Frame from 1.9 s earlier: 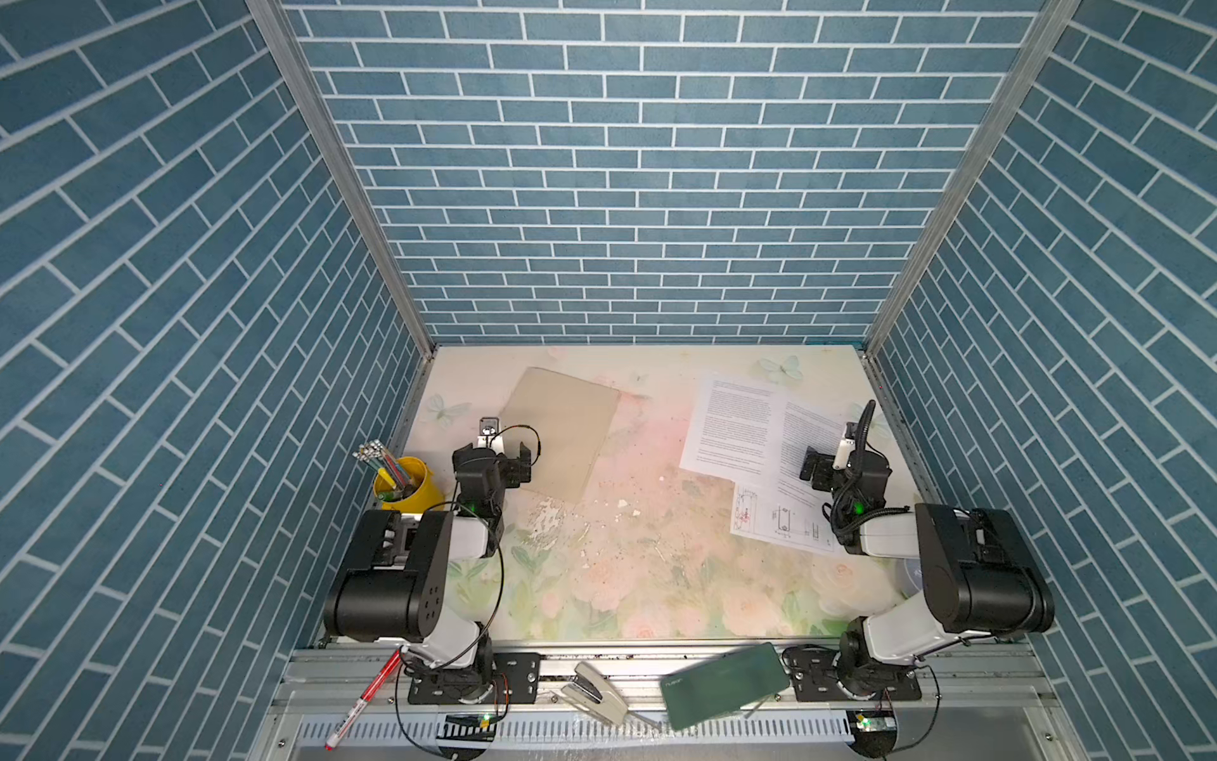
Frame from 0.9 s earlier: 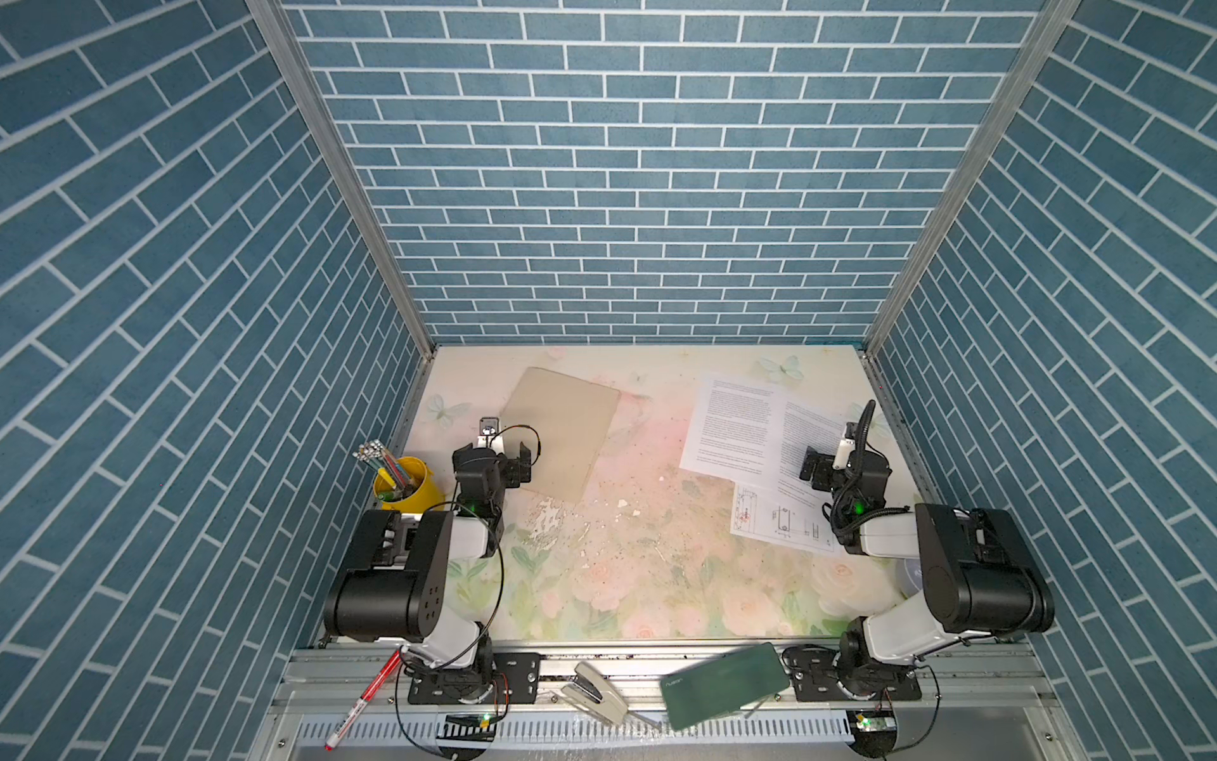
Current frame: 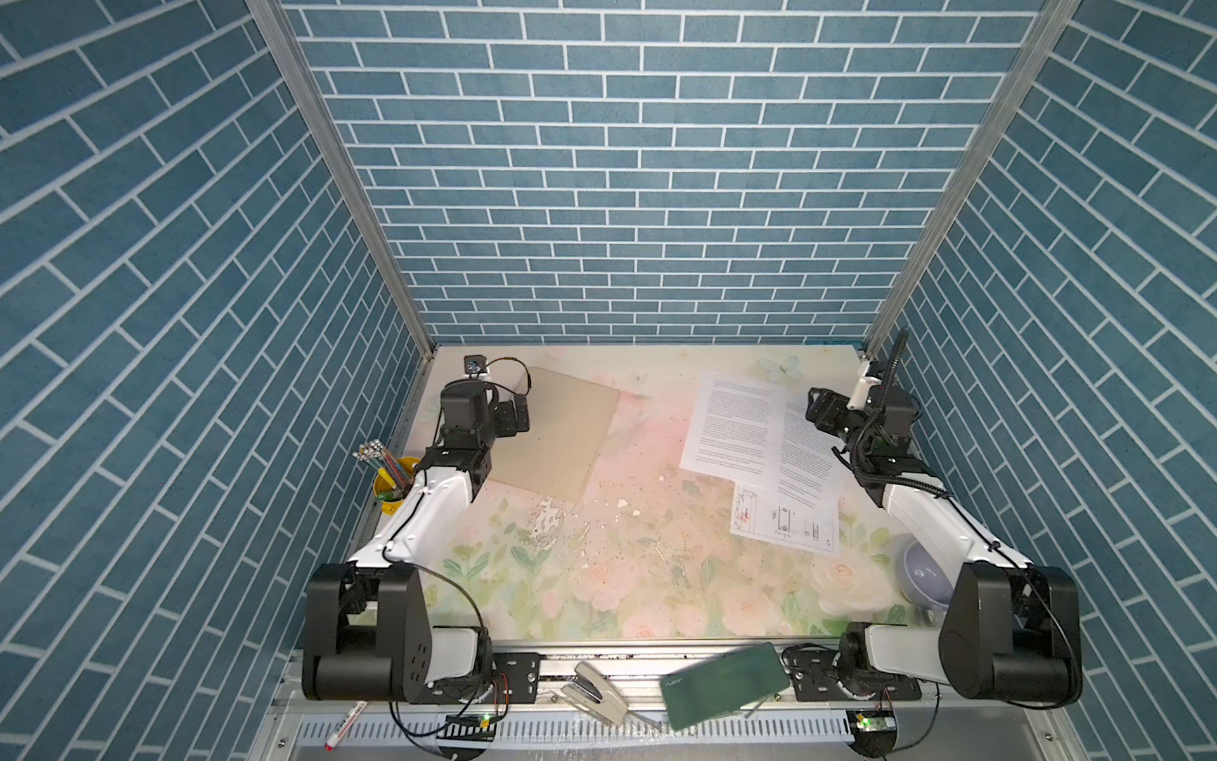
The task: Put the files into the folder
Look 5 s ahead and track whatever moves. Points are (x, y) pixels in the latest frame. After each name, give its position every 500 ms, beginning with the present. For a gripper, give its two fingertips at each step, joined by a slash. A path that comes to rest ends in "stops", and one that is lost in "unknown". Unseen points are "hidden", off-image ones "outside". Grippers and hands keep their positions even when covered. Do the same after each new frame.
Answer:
beige folder: (550, 432) (550, 432) (550, 432) (550, 432) (550, 432) (550, 432) (553, 431) (575, 426) (591, 422) (599, 422) (613, 431)
robot's left gripper: (472, 402)/(521, 398) (482, 416)/(527, 410) (479, 433)/(522, 425) (499, 441)/(538, 430) (507, 441)/(547, 430) (482, 432)/(523, 421) (492, 445)/(529, 433) (525, 449)/(561, 439) (542, 451)/(576, 441) (553, 450)/(586, 441) (565, 452)/(599, 445)
robot's right gripper: (811, 391)/(843, 404) (722, 411)/(746, 423) (675, 406)/(695, 419) (657, 418)/(674, 432) (658, 422)/(675, 435) (657, 420)/(675, 433) (657, 423)/(674, 436) (654, 426)/(671, 440) (643, 422)/(658, 434) (641, 427)/(655, 437) (653, 449)/(668, 459)

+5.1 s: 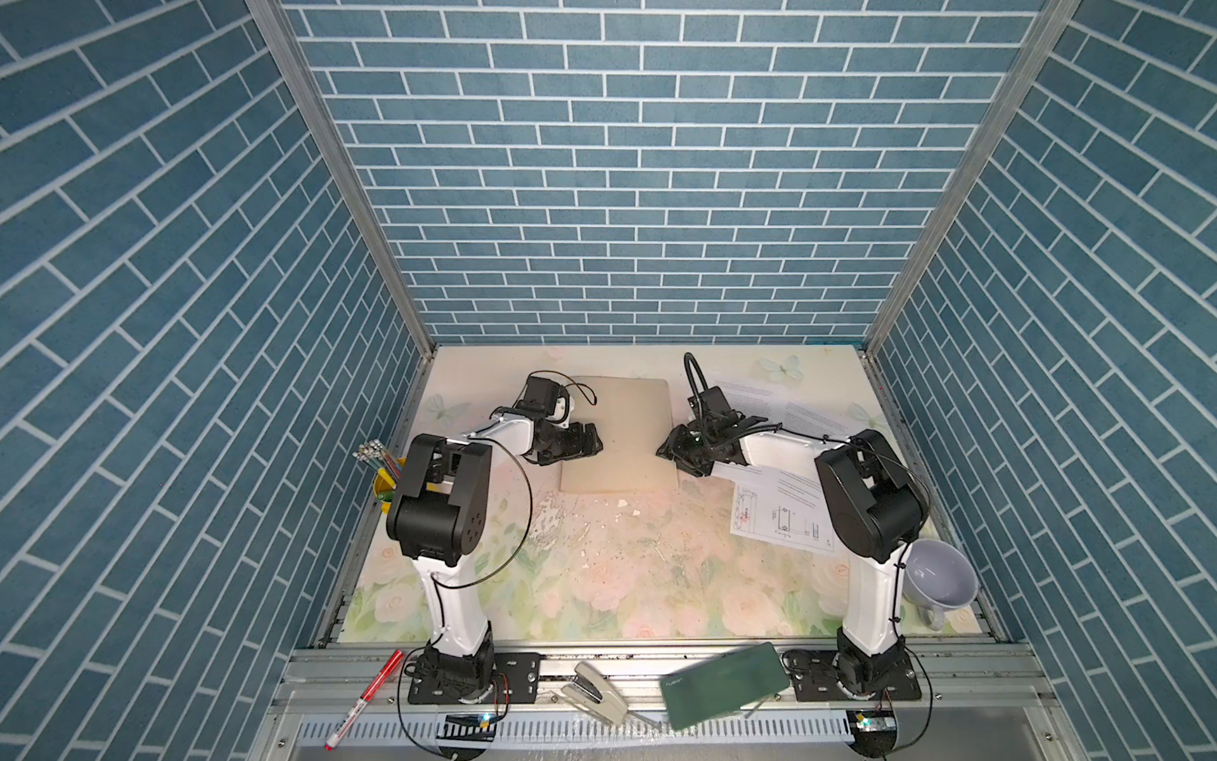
robot's right gripper: (657, 453)/(673, 463) (667, 451)/(689, 463) (658, 435)/(678, 446) (654, 439)/(674, 449) (653, 445)/(672, 455) (651, 445)/(669, 456) (655, 450)/(671, 461) (658, 447)/(670, 457) (661, 439)/(669, 449) (659, 432)/(664, 440) (661, 438)/(662, 439)

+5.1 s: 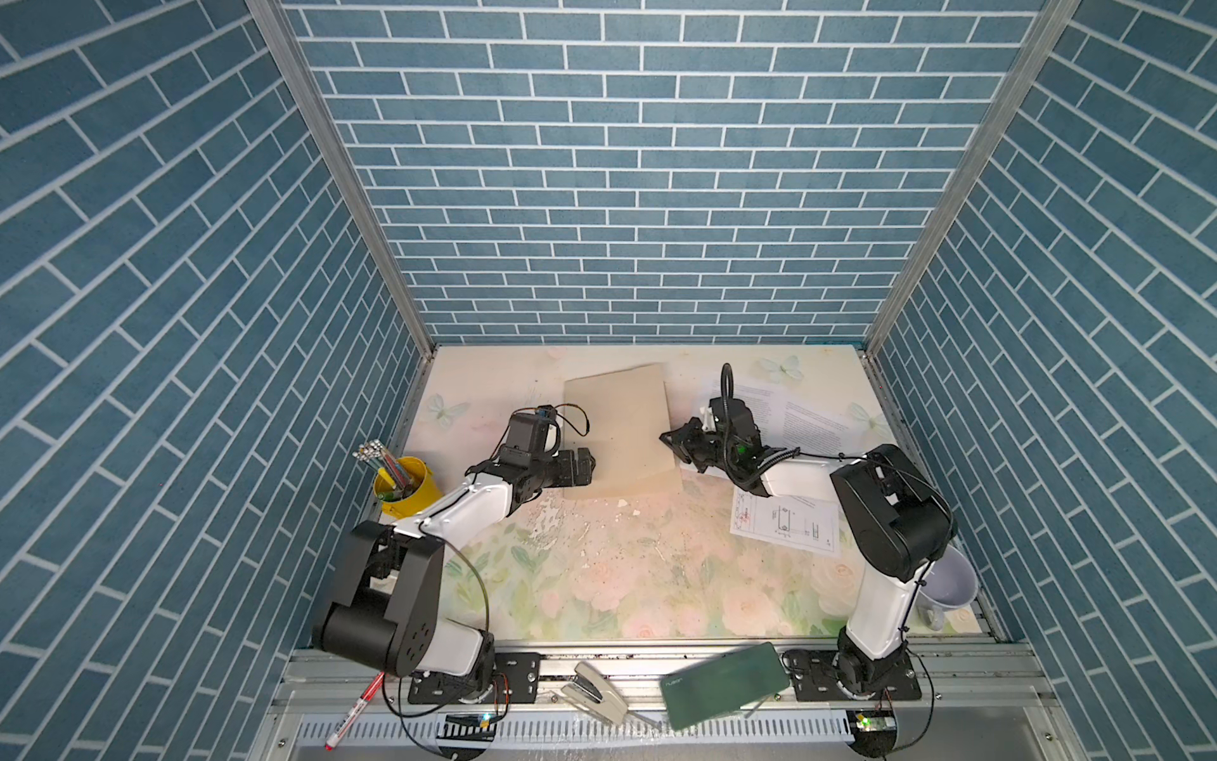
beige folder: (620, 432) (620, 432) (619, 432) (618, 432) (616, 432) (618, 432) (616, 431) (613, 428) (609, 429) (604, 435) (594, 436)
robot's left gripper: (554, 466)/(595, 464) (574, 486)/(619, 501) (596, 498)/(634, 522) (600, 488)/(631, 508) (605, 479)/(632, 495) (612, 480)/(626, 488) (612, 479)/(619, 483) (603, 476)/(607, 478) (588, 478)/(593, 479) (550, 485)/(565, 482) (506, 501)/(545, 478)
robot's right gripper: (661, 437)/(661, 437) (662, 436)/(662, 436) (659, 431)/(659, 432) (658, 434)/(659, 435) (657, 434)/(658, 435) (655, 432)/(658, 435) (655, 426)/(663, 435) (667, 411)/(679, 423) (650, 451)/(661, 462) stops

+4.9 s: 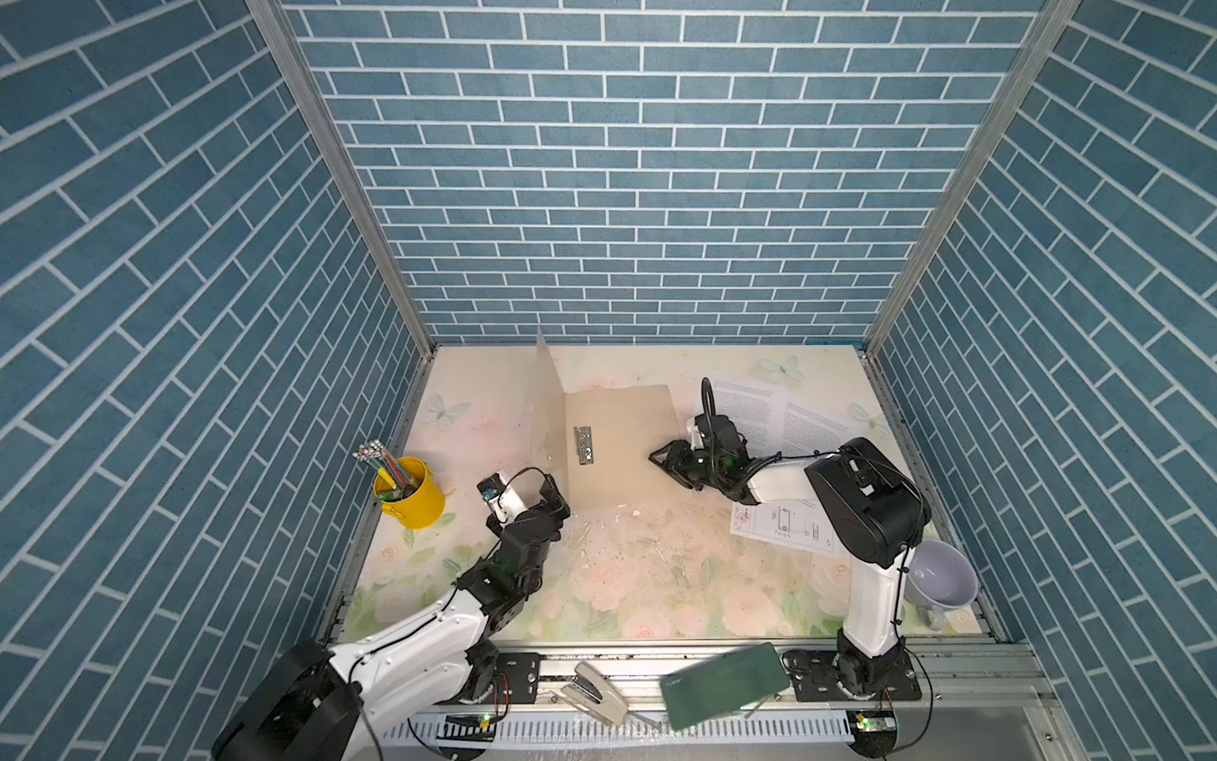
beige folder: (597, 436) (585, 437) (575, 441) (569, 448) stops
robot's left gripper: (514, 496)/(551, 478) (489, 513)/(528, 481) (498, 525)/(534, 489) (493, 541)/(521, 498) (519, 506)/(555, 475) (546, 469)/(588, 451) (574, 428)/(616, 414) (609, 410)/(654, 403) (663, 414)/(707, 420) (679, 426)/(722, 432) (689, 427)/(731, 430)
robot's right gripper: (651, 458)/(663, 467) (651, 458)/(662, 468) (650, 459)/(662, 468) (650, 459)/(662, 468) (651, 460)/(663, 469) (661, 452)/(689, 463) (707, 425)/(742, 443) (761, 416)/(794, 439) (781, 425)/(807, 447) (775, 431)/(795, 451) (770, 441)/(788, 460)

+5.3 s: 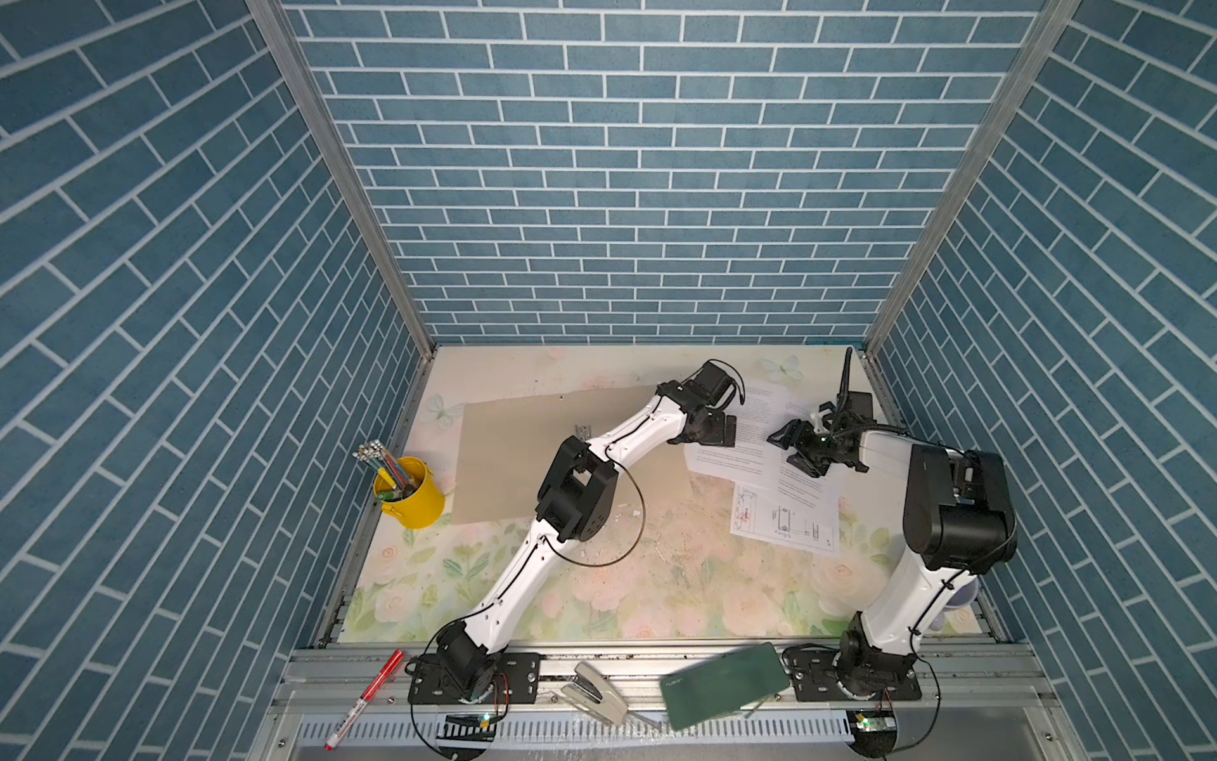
white sheet with printed text: (734, 430) (734, 430) (734, 430) (736, 430) (744, 427) (752, 424) stops
robot's left gripper: (688, 437)/(729, 439) (687, 441)/(729, 441) (684, 438)/(726, 439) (687, 442)/(729, 441) (696, 443)/(736, 440) (709, 443)/(748, 437) (715, 445)/(752, 436) (715, 445)/(752, 436) (716, 446)/(751, 437) (714, 445)/(750, 439) (707, 429)/(745, 437)

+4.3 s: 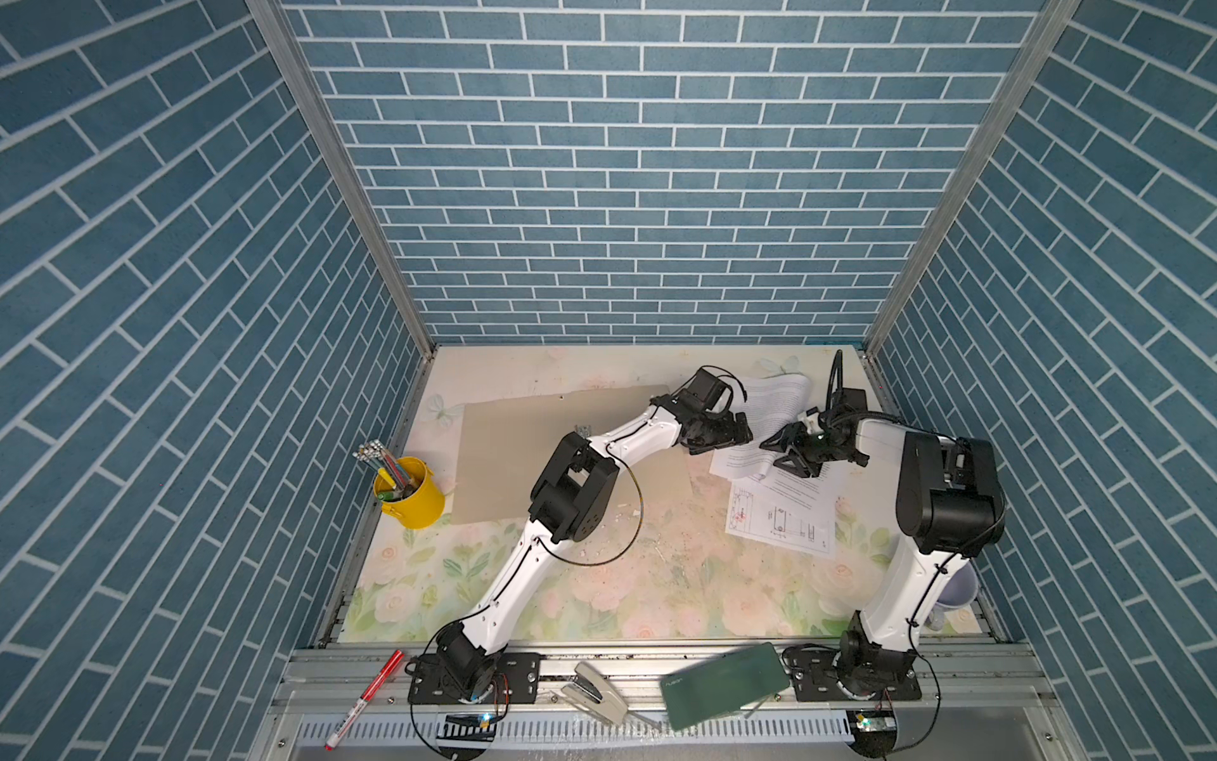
robot's left gripper: (716, 446)/(751, 438) (706, 441)/(744, 441) (719, 443)/(752, 469) (722, 454)/(749, 485) (733, 447)/(758, 478) (730, 450)/(755, 480) (729, 452)/(752, 480) (730, 444)/(754, 471) (735, 443)/(757, 467) (740, 446)/(757, 463) (745, 450)/(753, 458)

